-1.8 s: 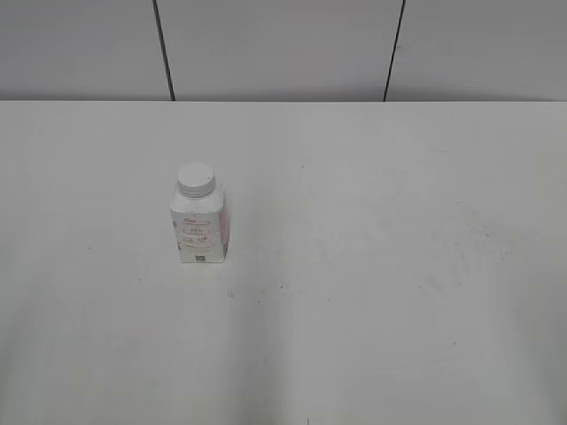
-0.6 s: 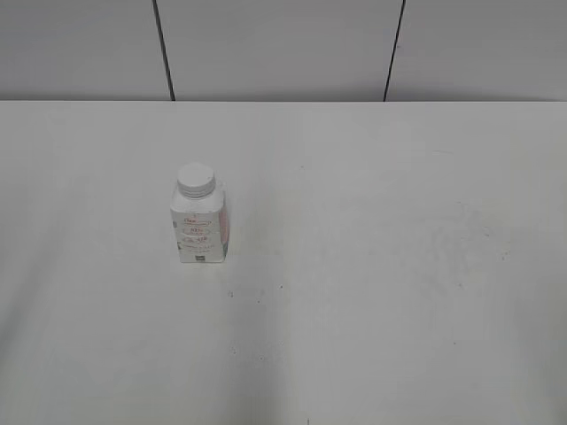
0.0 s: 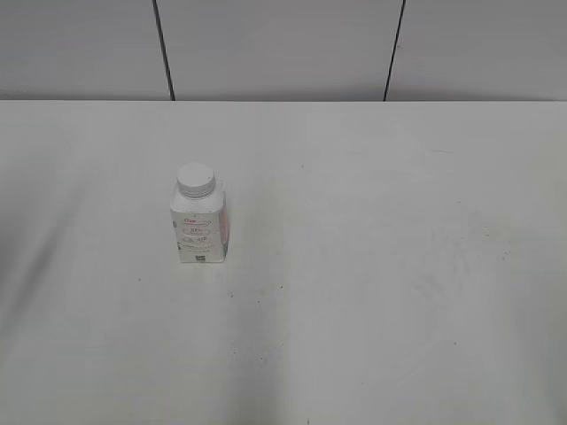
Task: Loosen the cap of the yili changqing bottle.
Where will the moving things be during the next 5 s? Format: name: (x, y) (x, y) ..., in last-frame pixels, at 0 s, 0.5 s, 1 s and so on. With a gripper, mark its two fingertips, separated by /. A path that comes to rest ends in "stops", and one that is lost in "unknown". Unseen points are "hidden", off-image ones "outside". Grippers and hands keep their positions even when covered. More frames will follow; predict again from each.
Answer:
white Yili Changqing bottle: (200, 221) (200, 221) (200, 221) (200, 221) (200, 221) (200, 221) (200, 221) (219, 221) (240, 220) (272, 218) (305, 221)
white bottle cap: (196, 178) (196, 178) (196, 178) (196, 178) (196, 178) (196, 178) (196, 178) (216, 176) (238, 175) (270, 172) (305, 176)
robot's left gripper: outside outside (63, 185)/(104, 216) (147, 197)/(166, 237) (177, 197)/(181, 234) (194, 206)/(196, 240) (216, 217)/(216, 251) (217, 222)/(217, 246) (239, 225)/(239, 249) (300, 209)/(303, 234) (318, 223)/(321, 247)

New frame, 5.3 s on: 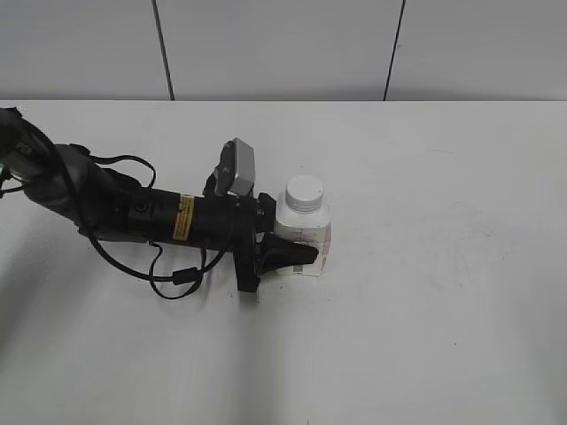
robot's right gripper: outside outside outside outside outside outside outside outside outside (428, 122)/(478, 134) (315, 134)/(363, 143)

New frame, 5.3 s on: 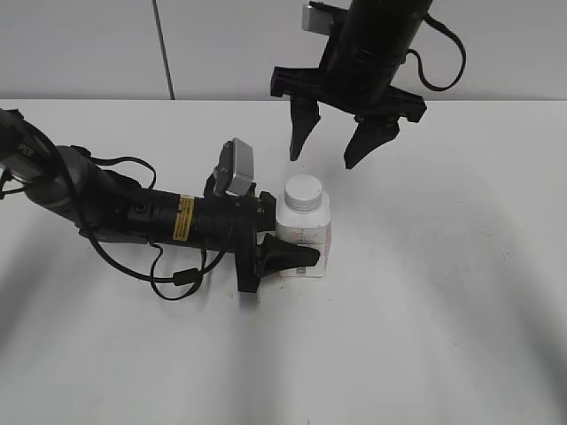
white bottle cap: (304, 190) (304, 190) (304, 190) (305, 190) (306, 189) (307, 189) (307, 189) (307, 189) (307, 188) (301, 183) (305, 176)
robot's right gripper: (292, 158)/(340, 165) (280, 169)/(329, 174) (278, 171)/(327, 175) (276, 187)/(325, 189) (280, 200)/(321, 201) (283, 201)/(319, 201) (290, 208)/(316, 195) (302, 213)/(306, 189) (314, 213)/(299, 188) (305, 205)/(291, 180) (310, 199)/(298, 174)

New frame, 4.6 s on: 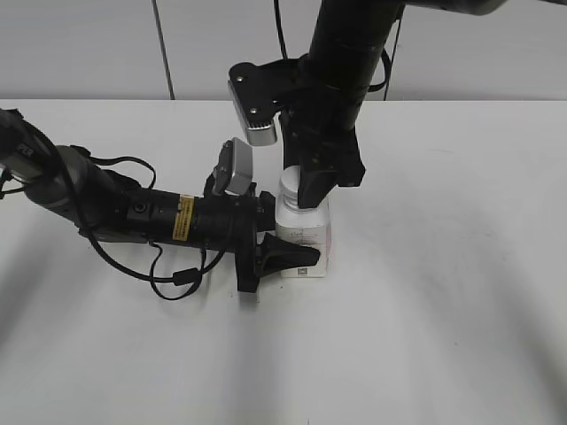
white bottle cap: (299, 182) (305, 176) (311, 150) (403, 122) (469, 176) (488, 201) (484, 215) (481, 224) stops
robot's left gripper: (319, 232)/(323, 257) (319, 232)/(323, 256) (319, 233)/(322, 258) (319, 233)/(322, 258) (319, 233)/(322, 258) (319, 233)/(322, 258) (319, 233)/(322, 258) (319, 233)/(322, 258) (323, 225)/(327, 261) (325, 201)/(328, 241) (324, 170)/(326, 214)
robot's right gripper: (305, 204)/(290, 179) (311, 197)/(299, 172) (313, 173)/(309, 146) (389, 139)/(409, 127) (452, 187)/(479, 183) (470, 210)/(497, 209) (466, 229)/(493, 228) (460, 227)/(500, 225) (464, 177)/(505, 177) (484, 138)/(528, 138) (487, 108)/(532, 111)

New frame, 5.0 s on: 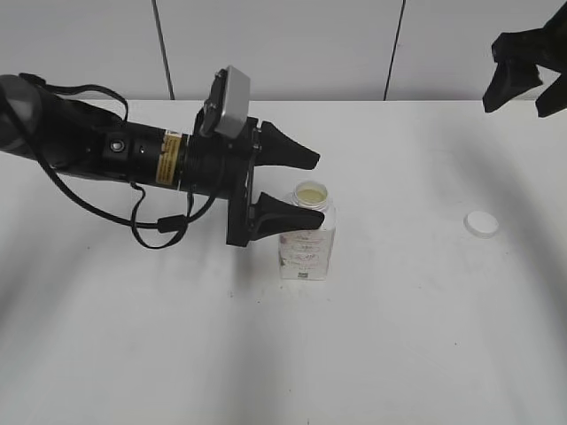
robot's left gripper: (324, 170)/(326, 214) (285, 104)/(299, 143) (129, 62)/(173, 79) (92, 117)/(141, 127) (50, 138)/(104, 138) (27, 163)/(84, 166) (28, 161)/(83, 167) (7, 122)/(64, 127) outside/(32, 77) outside outside
robot's right gripper: (487, 108)/(532, 111) (493, 96)/(539, 102) (503, 92)/(550, 98) (509, 103)/(557, 107) (518, 115)/(565, 118) (518, 114)/outside (522, 145)/outside (565, 164)/outside outside outside outside

